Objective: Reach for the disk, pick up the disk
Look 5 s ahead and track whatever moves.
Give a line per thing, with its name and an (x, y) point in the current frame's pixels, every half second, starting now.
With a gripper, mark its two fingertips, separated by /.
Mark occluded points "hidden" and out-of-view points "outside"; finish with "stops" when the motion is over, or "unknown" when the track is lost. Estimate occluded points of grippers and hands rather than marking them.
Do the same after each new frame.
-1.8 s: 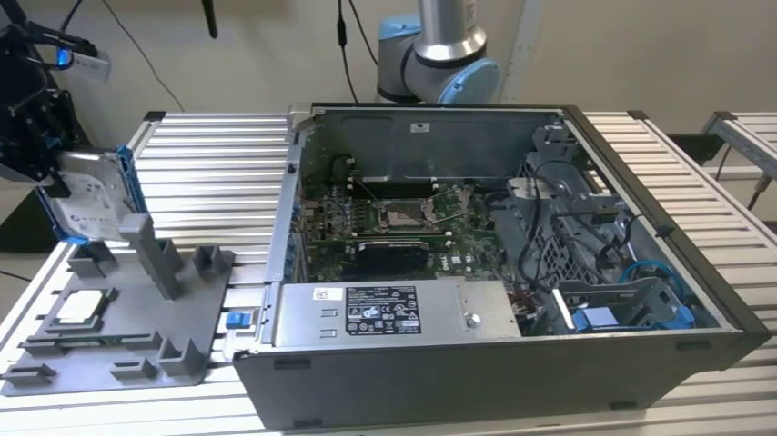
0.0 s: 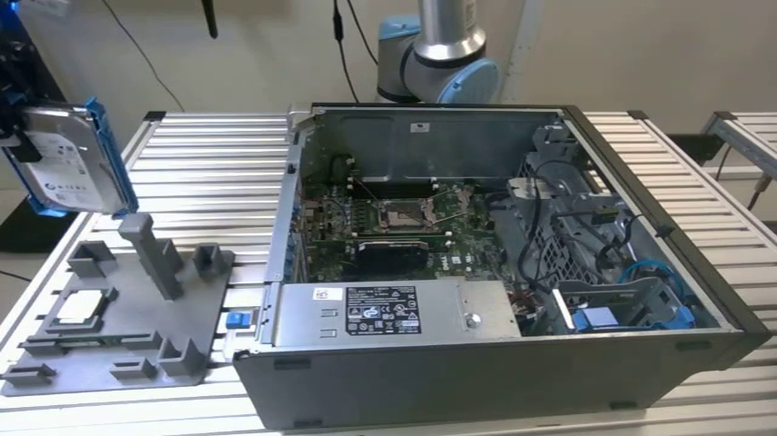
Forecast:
hard disk in blue caddy: (68, 160) (63, 152) (58, 144) (52, 136) (47, 128) (47, 121) (41, 108) (29, 87) (19, 73) (13, 61) (11, 57)
gripper: (45, 152)/(45, 152) (32, 135)/(32, 135) (24, 124)/(24, 124) (22, 119)/(22, 119) (20, 118)/(20, 118) (20, 114)/(20, 114) (13, 102)/(13, 102) outside outside outside outside

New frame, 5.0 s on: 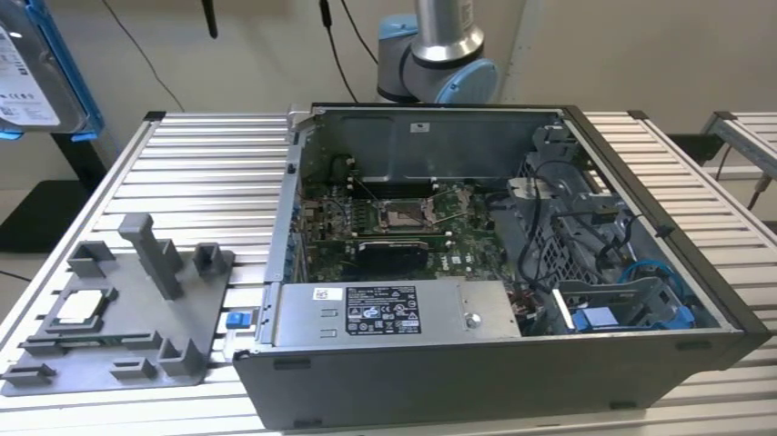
hard disk in blue caddy: (11, 57) (20, 56) (37, 56) (56, 57) (77, 57) (97, 57) (120, 58) (144, 58) (168, 58) (192, 57) (216, 57)
gripper: outside outside (6, 49)/(6, 49) (24, 49)/(24, 49) (47, 50)/(47, 50) (68, 50)/(68, 50) (93, 50)/(93, 50) (119, 50)/(119, 50) (144, 50)/(144, 50) (168, 50)/(168, 50) (193, 50)/(193, 50)

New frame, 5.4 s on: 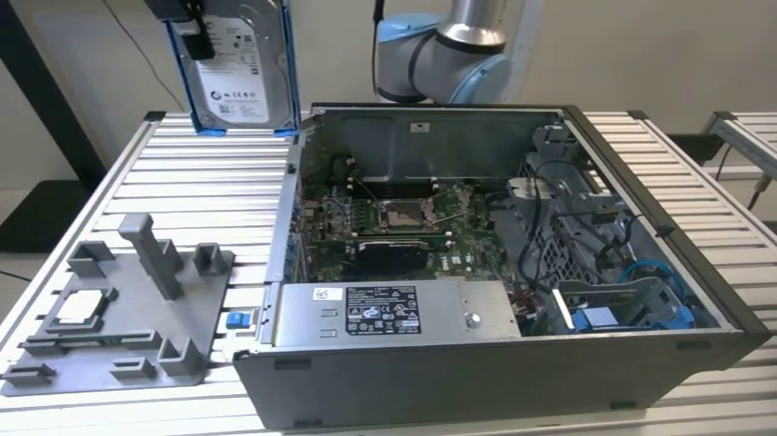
hard disk in blue caddy: (236, 57) (254, 54) (273, 50) (290, 46) (303, 41) (328, 40) (352, 40) (375, 39) (398, 39) (422, 38) (445, 38)
gripper: (213, 50)/(213, 50) (237, 51)/(237, 51) (254, 46)/(254, 46) (265, 37)/(265, 37) (281, 33)/(281, 33) (305, 33)/(305, 33) (329, 33)/(329, 33) (352, 33)/(352, 33) (376, 33)/(376, 33) (399, 33)/(399, 33) (421, 34)/(421, 34)

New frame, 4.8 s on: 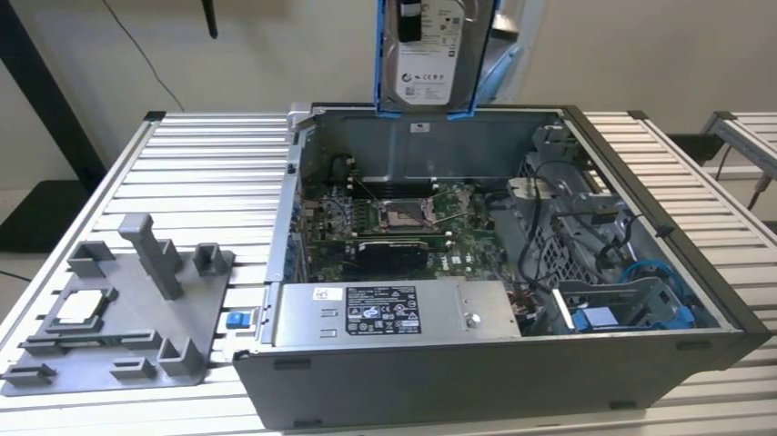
hard disk in blue caddy: (436, 38) (458, 38) (479, 39) (500, 40) (521, 40) (542, 40) (563, 41) (584, 41) (593, 42) (603, 44) (611, 51)
gripper: (412, 34)/(412, 34) (435, 34)/(435, 34) (456, 34)/(456, 34) (478, 35)/(478, 35) (500, 35)/(500, 35) (522, 35)/(522, 35) (543, 36)/(543, 36) (564, 36)/(564, 36) (578, 36)/(578, 36) stops

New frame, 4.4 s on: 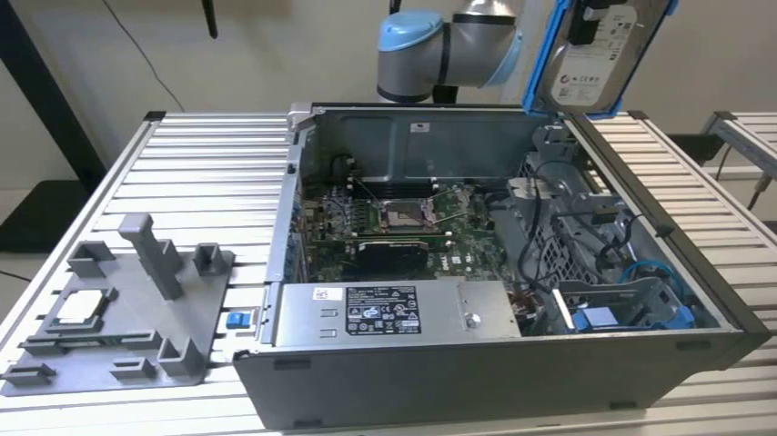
hard disk in blue caddy: (601, 42) (610, 49) (619, 56) (627, 63) (636, 70) (648, 83) (660, 97) (670, 115) (680, 136) (689, 159) (694, 182)
gripper: (579, 36)/(579, 36) (581, 38)/(581, 38) (590, 46)/(590, 46) (600, 55)/(600, 55) (611, 64)/(611, 64) (622, 75)/(622, 75) (635, 88)/(635, 88) (645, 105)/(645, 105) (656, 125)/(656, 125) (664, 147)/(664, 147) (669, 170)/(669, 170)

